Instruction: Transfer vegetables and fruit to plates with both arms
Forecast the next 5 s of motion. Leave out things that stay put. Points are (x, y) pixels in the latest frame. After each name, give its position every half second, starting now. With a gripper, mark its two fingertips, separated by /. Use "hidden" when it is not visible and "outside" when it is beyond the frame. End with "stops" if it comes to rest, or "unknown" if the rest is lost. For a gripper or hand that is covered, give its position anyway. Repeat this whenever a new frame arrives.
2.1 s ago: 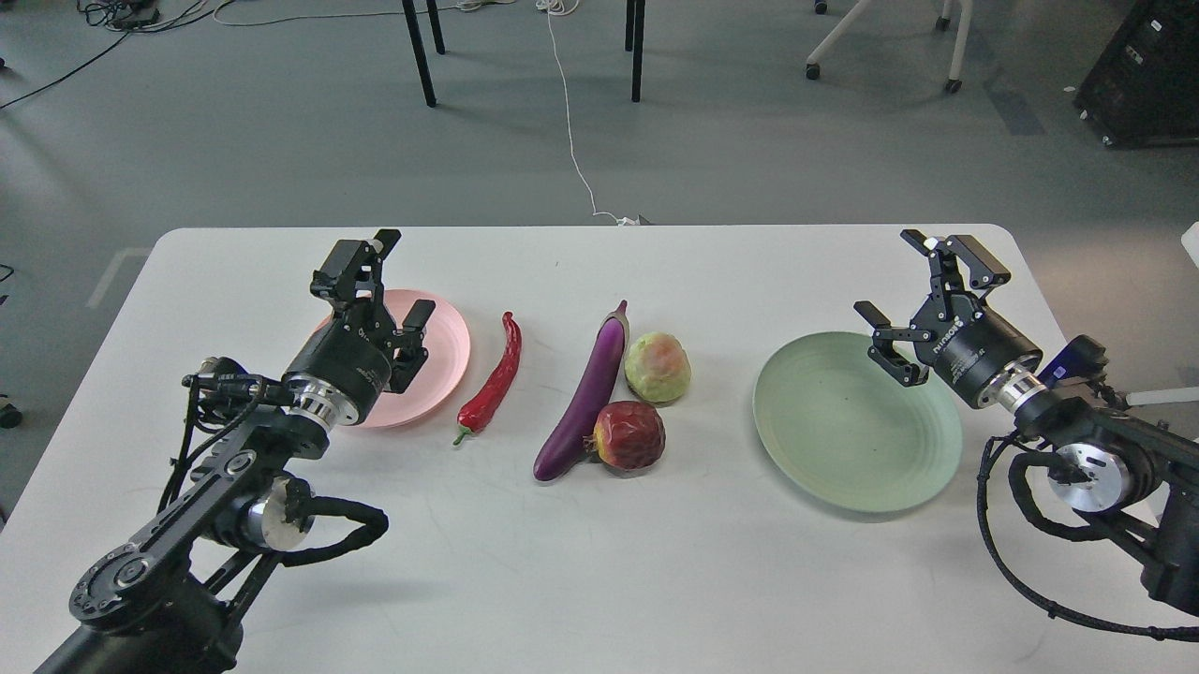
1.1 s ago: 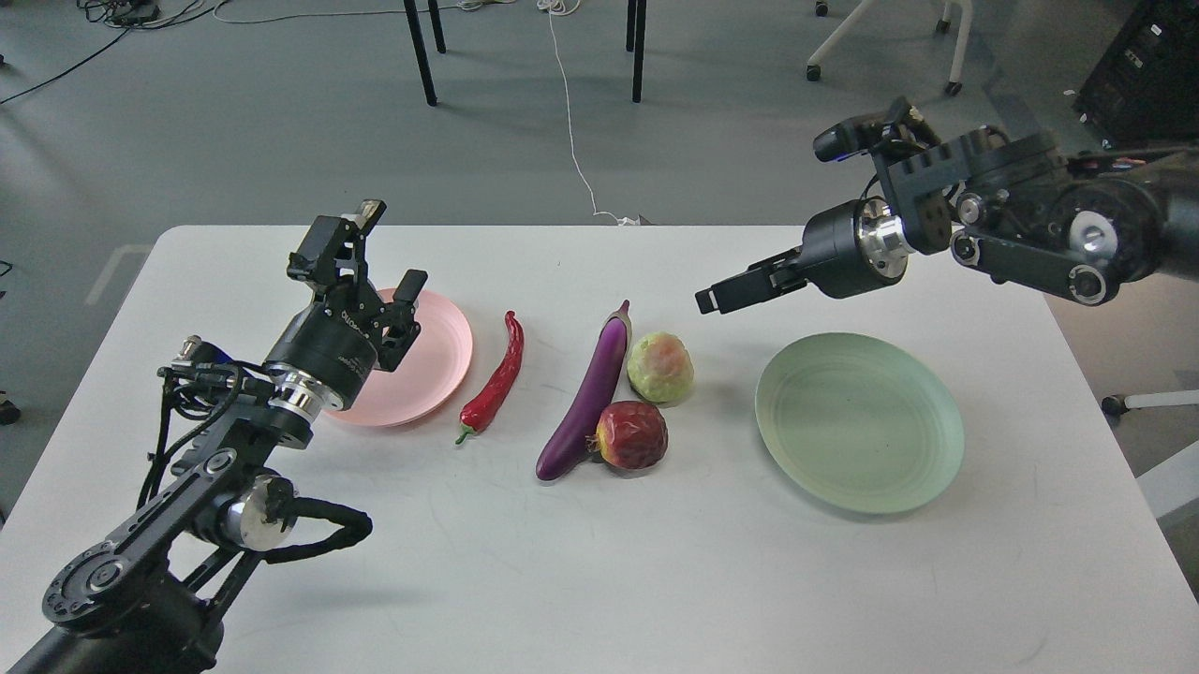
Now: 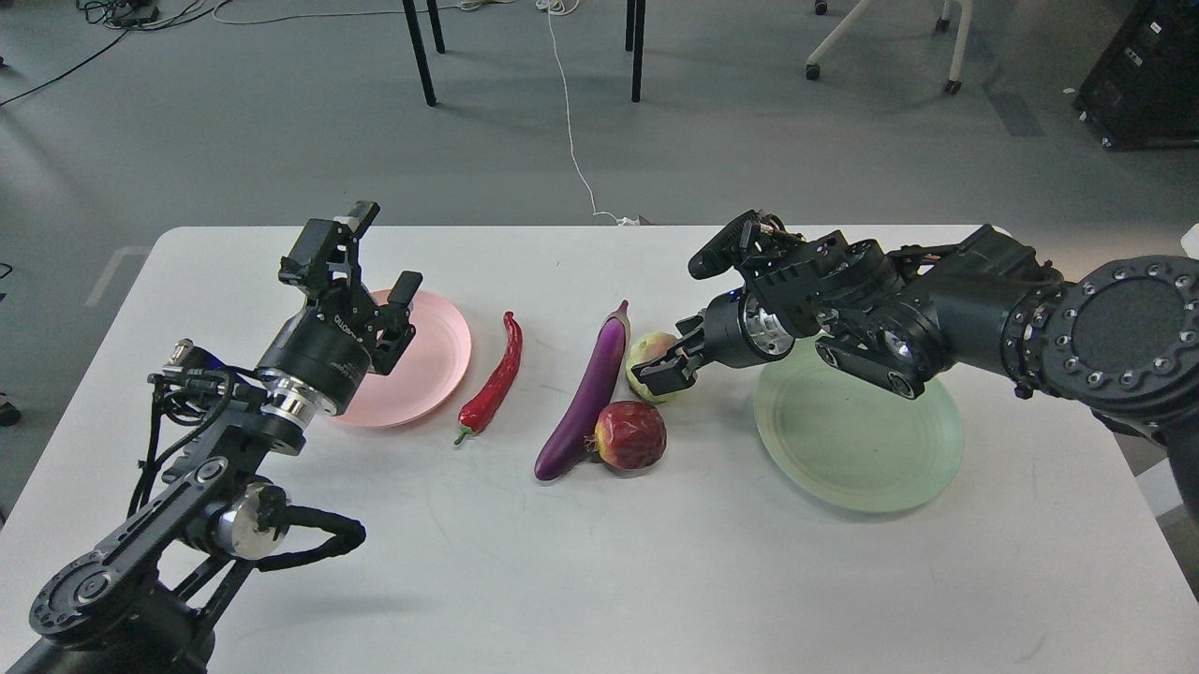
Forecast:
yellow-green peach: (658, 367) (728, 366) (821, 368) (867, 376) stops
red pomegranate: (628, 434) (628, 434) (628, 434) (628, 434) (628, 434) (628, 434) (628, 436) (746, 357) (853, 402) (847, 426) (839, 428)
robot's left gripper: (369, 206)/(414, 270) (368, 205)/(412, 269) (368, 204)/(413, 267) (370, 202)/(415, 266) (370, 202)/(414, 266) (368, 202)/(413, 266) (366, 201)/(410, 265) (368, 197)/(413, 262) (372, 195)/(417, 260) (367, 193)/(403, 258) (584, 267)/(545, 277)
robot's right gripper: (645, 370)/(675, 341) (675, 322)/(695, 303) (884, 346)/(907, 325) (864, 384)/(911, 343) (710, 364)/(756, 328) (607, 434)/(647, 388) (618, 438)/(634, 416) (742, 353)/(761, 331) (865, 424)/(900, 391) (809, 356)/(860, 337) (883, 184)/(851, 258)

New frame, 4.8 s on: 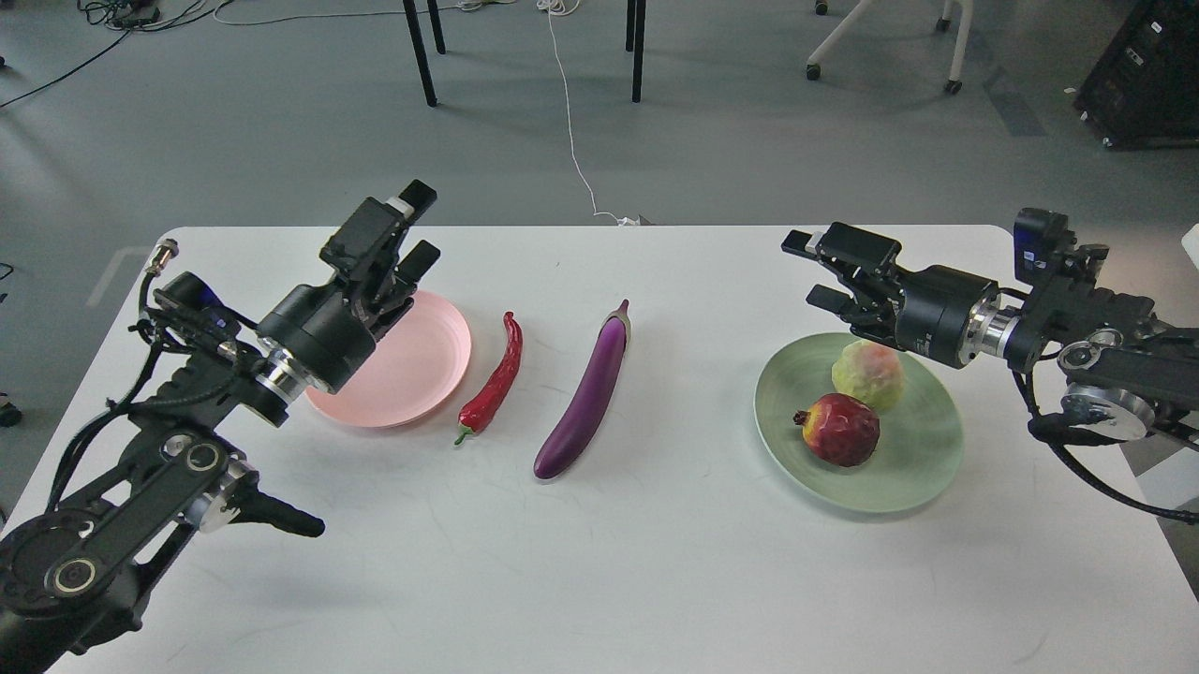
purple eggplant: (586, 395) (586, 395) (586, 395) (565, 383) (510, 351) (454, 320) (397, 335) (363, 358) stops
robot's left gripper: (413, 185)/(425, 244) (661, 355)/(611, 309) (633, 384)/(587, 335) (616, 405)/(570, 366) (595, 391)/(591, 388) (549, 300)/(544, 298) (384, 346)/(334, 337) (405, 303)/(341, 291) (601, 324)/(545, 289) (566, 362)/(514, 324) (549, 372)/(498, 337)
robot's right gripper: (786, 247)/(811, 294) (961, 214)/(906, 284) (975, 222)/(918, 291) (985, 220)/(928, 290) stops

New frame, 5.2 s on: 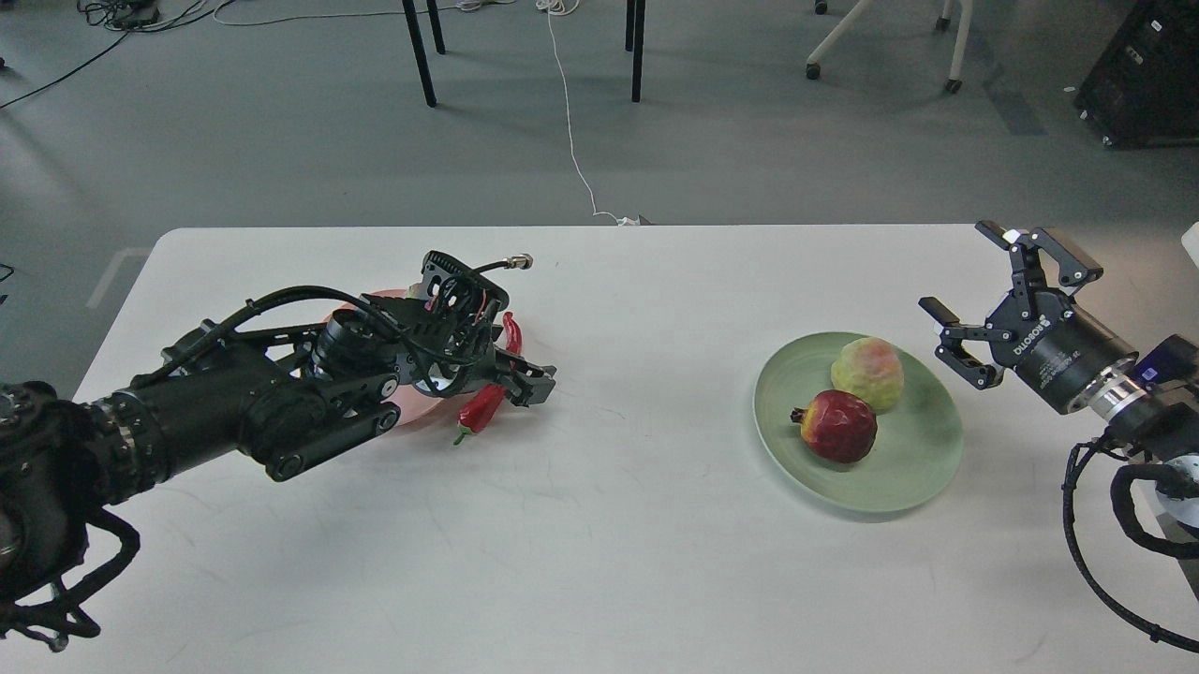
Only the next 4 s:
red chili pepper: (495, 382) (495, 382) (501, 384) (519, 382) (541, 378) (461, 379) (419, 381) stops
robot's left gripper: (550, 374)/(500, 340) (548, 380)/(501, 348) (546, 380)/(514, 358) (534, 376)/(527, 370) (576, 365)/(570, 361) (440, 335)/(415, 325) (451, 330)/(391, 311) (463, 146)/(448, 205) unknown
robot's right gripper: (983, 223)/(928, 293) (984, 223)/(929, 292) (985, 222)/(930, 292) (986, 222)/(930, 292) (986, 222)/(930, 292) (983, 221)/(927, 291) (984, 219)/(928, 289) (981, 186)/(927, 257) unknown

